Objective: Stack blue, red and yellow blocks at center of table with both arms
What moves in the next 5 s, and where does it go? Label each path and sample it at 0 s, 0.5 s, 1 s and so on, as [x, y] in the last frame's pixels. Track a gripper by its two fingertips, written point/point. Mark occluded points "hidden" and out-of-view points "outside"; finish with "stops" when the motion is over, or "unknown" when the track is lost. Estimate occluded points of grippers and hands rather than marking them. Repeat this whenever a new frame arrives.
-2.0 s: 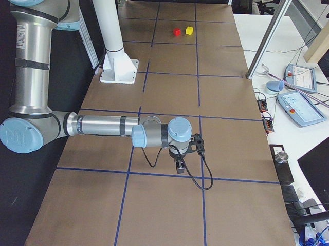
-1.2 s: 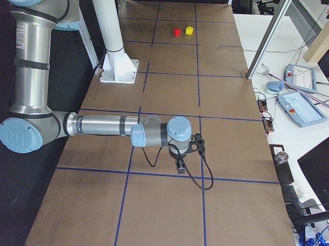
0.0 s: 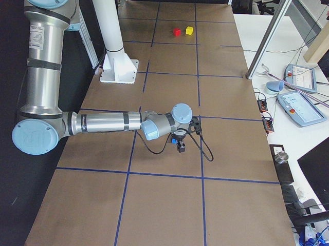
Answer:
blue block: [176, 138] [176, 138] [176, 138] [176, 126] [176, 106] [176, 87] [177, 78] [177, 75] [178, 72] stops
robot's left gripper: outside outside outside outside outside outside outside outside outside outside [178, 4]/[175, 7]
robot's right gripper: [174, 134]/[179, 149] [177, 125]/[178, 139] [174, 129]/[176, 142] [173, 134]/[175, 144] [178, 123]/[180, 130] [177, 88]/[177, 95] [178, 70]/[176, 76] [178, 69]/[177, 74] [177, 69]/[176, 75] [180, 62]/[178, 71] [184, 59]/[182, 70]

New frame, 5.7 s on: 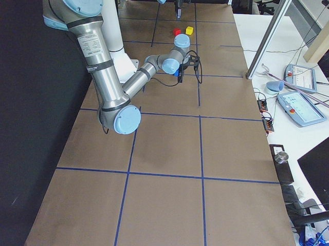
robot's left gripper: [175, 17]/[176, 20] [174, 23]/[178, 27] [173, 27]/[177, 31] [173, 30]/[177, 35] [176, 34]/[179, 37] [178, 42]/[179, 44] [173, 53]/[174, 56] [176, 62]/[175, 66] [178, 65]/[178, 70] stops
robot's right gripper: [183, 70]/[181, 81] [182, 72]/[180, 83] [181, 71]/[179, 82] [181, 71]/[179, 82] [182, 71]/[180, 82] [183, 72]/[181, 83] [183, 78]/[182, 90] stops

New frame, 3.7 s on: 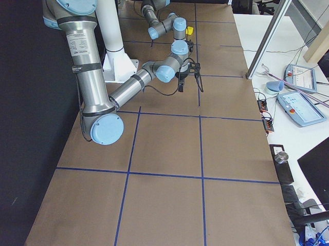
robot's left gripper: [177, 64]/[176, 68] [178, 65]/[178, 70] [178, 65]/[178, 70] [178, 65]/[178, 70] [178, 62]/[177, 69] [178, 46]/[178, 52] [182, 29]/[179, 35] [187, 24]/[183, 30] [190, 23]/[187, 28] [189, 25]/[186, 29] [189, 26]/[186, 30]

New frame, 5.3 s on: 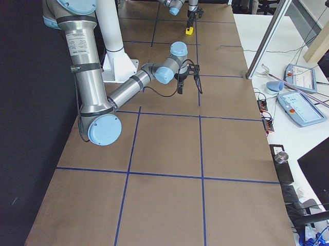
robot's left gripper: [190, 27]/[187, 31] [190, 28]/[187, 32] [190, 30]/[188, 33] [193, 32]/[192, 34] [184, 42]/[184, 46] [177, 54]/[178, 58] [178, 57]/[179, 62] stops

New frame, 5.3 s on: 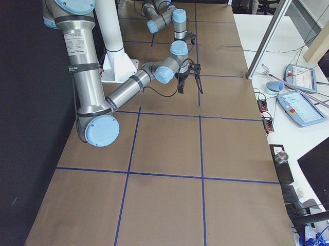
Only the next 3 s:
robot's left gripper: [179, 56]/[179, 63] [179, 45]/[179, 51] [178, 25]/[175, 30] [183, 4]/[179, 8] outside stops
robot's right gripper: [183, 80]/[182, 92] [186, 84]/[184, 96] [189, 100]/[190, 114] [184, 118]/[186, 134] [178, 136]/[182, 153] [174, 152]/[178, 169] [171, 149]/[175, 167]

